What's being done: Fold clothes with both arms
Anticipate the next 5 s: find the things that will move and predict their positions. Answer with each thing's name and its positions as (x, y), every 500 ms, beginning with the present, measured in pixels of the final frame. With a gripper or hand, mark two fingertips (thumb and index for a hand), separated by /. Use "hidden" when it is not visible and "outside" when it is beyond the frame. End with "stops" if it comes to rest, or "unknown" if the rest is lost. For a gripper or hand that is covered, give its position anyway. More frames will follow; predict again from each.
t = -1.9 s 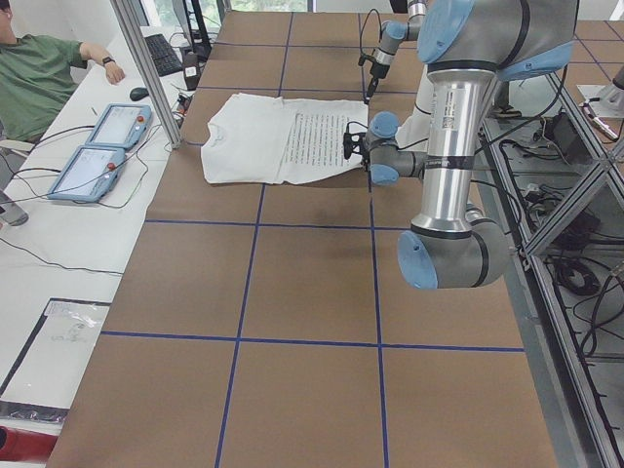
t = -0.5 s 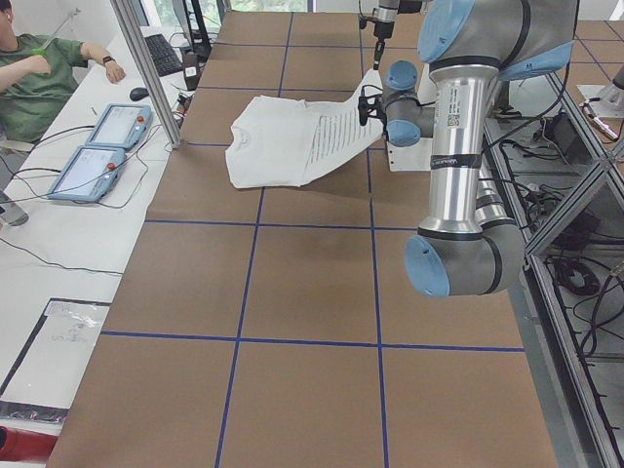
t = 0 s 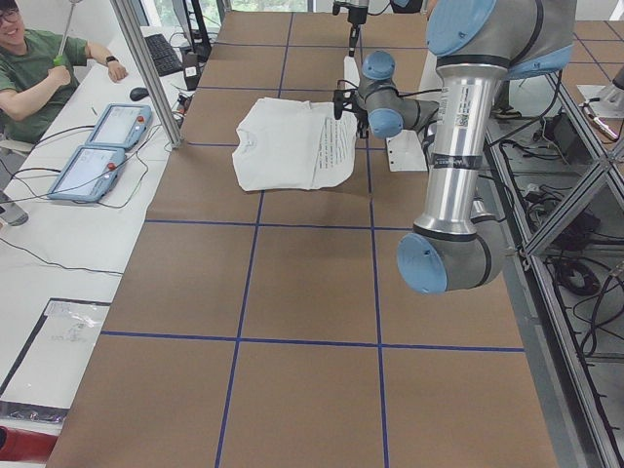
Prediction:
white printed T-shirt: (295, 142) (287, 142) (280, 141) stops
hand on the left: (62, 67)/(69, 75) (79, 73)/(85, 79) (94, 78)/(100, 83) (96, 77)/(103, 81) stops
hand on the right: (110, 76)/(116, 82) (106, 76)/(111, 82) (99, 74)/(105, 80) (77, 53)/(74, 51) (59, 37)/(50, 31) (44, 30)/(34, 22) (39, 31)/(29, 23) (39, 31)/(28, 24) (40, 31)/(31, 25) stops
robot's left gripper: (359, 134)/(359, 134) (310, 130)/(310, 129) (282, 133)/(282, 133) (258, 147)/(258, 146) (244, 164)/(244, 164) (241, 172)/(241, 171) (243, 174)/(245, 167) (267, 179)/(274, 160) (299, 183)/(303, 163) (306, 189)/(310, 170) (307, 188)/(310, 173)
robot's right gripper: (352, 57)/(352, 56) (314, 51)/(314, 51) (287, 50)/(287, 50) (269, 59)/(269, 58) (258, 76)/(259, 75) (260, 87)/(260, 86) (258, 88)/(259, 83) (257, 89)/(260, 76) stops

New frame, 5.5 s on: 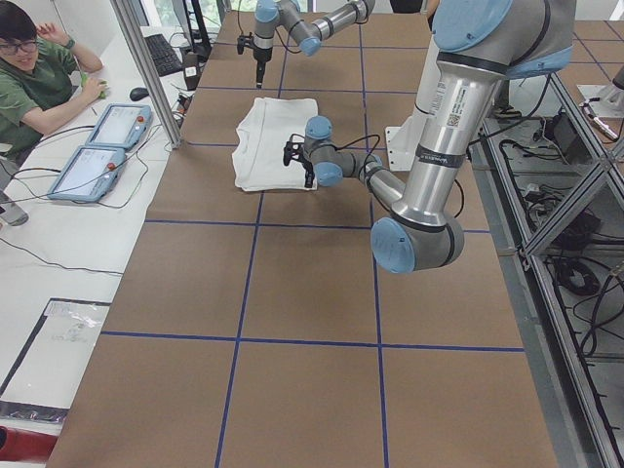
white printed T-shirt: (276, 144) (276, 144) (276, 146) (273, 159) (268, 173) (254, 186) (244, 195) stops
hand on the right: (45, 32)/(37, 27) (45, 31)/(37, 26) (45, 30)/(36, 25) (45, 30)/(36, 25) (48, 36)/(41, 32) (66, 68)/(66, 70) (80, 92)/(86, 98) (83, 94)/(90, 101) stops
robot's left gripper: (308, 187)/(309, 176) (311, 187)/(312, 178) (312, 183)/(312, 182) (305, 190)/(305, 190) (249, 220)/(249, 220) (203, 229)/(203, 229) (195, 222)/(202, 212) (196, 222)/(209, 203) stops
robot's right gripper: (259, 87)/(261, 74) (260, 87)/(262, 75) (260, 87)/(262, 75) (260, 87)/(262, 75) (262, 89)/(263, 77) (264, 93)/(266, 80) (258, 112)/(261, 99) (248, 138)/(252, 125) (249, 151)/(252, 142) (250, 156)/(252, 150) (250, 156)/(251, 151)

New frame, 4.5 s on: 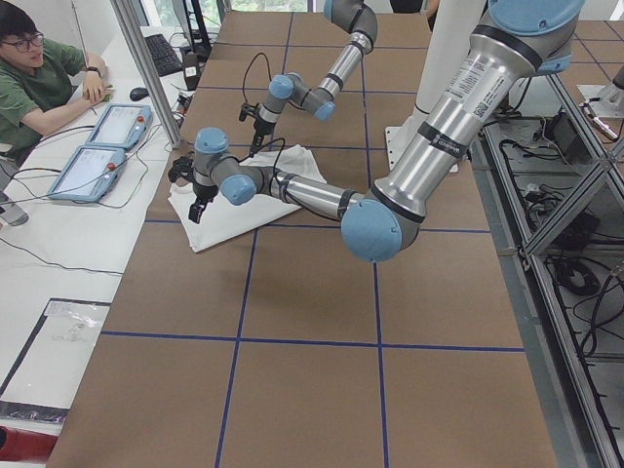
white printed T-shirt: (244, 195) (244, 195) (244, 195) (246, 192) (250, 189) (256, 183) (268, 170) (281, 157) (289, 149) stops
robot's right gripper: (250, 156)/(252, 150) (250, 156)/(251, 151) (251, 157)/(252, 152) (252, 158)/(253, 154) (253, 153)/(253, 153) (273, 139)/(273, 139) (300, 121)/(300, 121) (312, 118)/(312, 117) (305, 126)/(304, 115) (305, 134)/(303, 119) (321, 132)/(317, 117)

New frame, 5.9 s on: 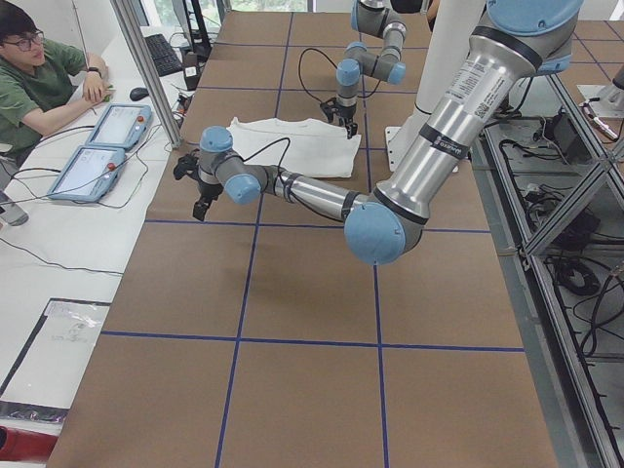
robot's left gripper: (201, 219)/(214, 200) (201, 217)/(214, 198) (201, 217)/(214, 198) (201, 217)/(214, 198) (201, 217)/(214, 198) (203, 213)/(216, 194) (247, 197)/(255, 175) (300, 178)/(301, 155) (336, 173)/(334, 151) (344, 175)/(341, 153) (348, 177)/(345, 156)
robot's right gripper: (349, 138)/(341, 125) (349, 135)/(344, 127) (348, 132)/(347, 131) (351, 123)/(351, 123) (356, 118)/(355, 117) (354, 119)/(347, 109) (345, 113)/(339, 101) (343, 108)/(343, 100) (346, 110)/(347, 103) stops

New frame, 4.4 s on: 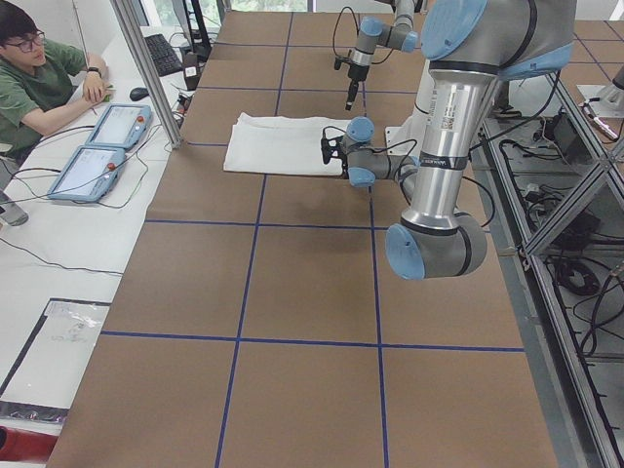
hand on the left: (102, 84)/(109, 91) (102, 84)/(109, 91) (102, 84)/(109, 91) (103, 84)/(110, 91) (103, 85)/(111, 91) (102, 84)/(109, 89) (98, 82)/(105, 85) (78, 100)/(82, 104) (51, 125)/(53, 132) (31, 144)/(31, 153) (24, 147)/(27, 157)
hand on the right: (85, 96)/(93, 102) (85, 96)/(93, 102) (85, 96)/(93, 102) (85, 96)/(93, 102) (86, 96)/(93, 102) (84, 94)/(92, 101) (79, 91)/(86, 97) (67, 93)/(71, 101) (51, 97)/(52, 107) (39, 101)/(37, 111) (35, 103)/(32, 112)
robot's left gripper: (343, 174)/(340, 153) (347, 176)/(344, 155) (350, 177)/(347, 157) (352, 174)/(350, 159) (351, 165)/(351, 164) stops
robot's right gripper: (347, 110)/(348, 103) (348, 111)/(349, 104) (348, 111)/(349, 104) (349, 111)/(350, 104) (351, 113)/(354, 107) (352, 118)/(363, 112) (351, 125)/(364, 121) (349, 130)/(363, 126) (350, 131)/(363, 127) (351, 133)/(362, 129) (353, 133)/(360, 131)

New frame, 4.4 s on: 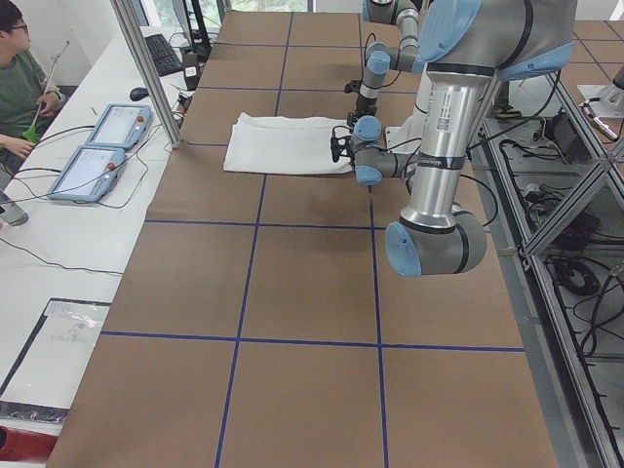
hand on the left: (32, 143)/(32, 152) (26, 146)/(28, 156) (20, 150)/(24, 159) (21, 154)/(25, 162) (24, 158)/(26, 164) (24, 159)/(25, 165) (23, 162)/(21, 169) (21, 164)/(18, 172) stops
hand on the right: (40, 100)/(38, 111) (36, 102)/(33, 112) (33, 104)/(28, 112) (39, 107)/(34, 116) (48, 109)/(43, 118) (57, 103)/(53, 110) outside outside outside outside outside
robot's left gripper: (351, 163)/(351, 163) (352, 163)/(351, 162) (352, 161)/(352, 161) (356, 149)/(356, 148) (369, 128)/(369, 127) (338, 128)/(338, 127) (296, 141)/(296, 141) (273, 158)/(274, 158) (266, 168)/(268, 158) (255, 179)/(263, 160) (254, 179)/(262, 160)
robot's right gripper: (351, 133)/(362, 129) (353, 133)/(360, 131) (357, 132)/(357, 132) (361, 120)/(362, 120) (364, 101)/(365, 100) (341, 95)/(341, 95) (310, 105)/(311, 105) (290, 119)/(290, 118) (279, 123)/(284, 118) (282, 133)/(292, 121) (277, 142)/(285, 127)

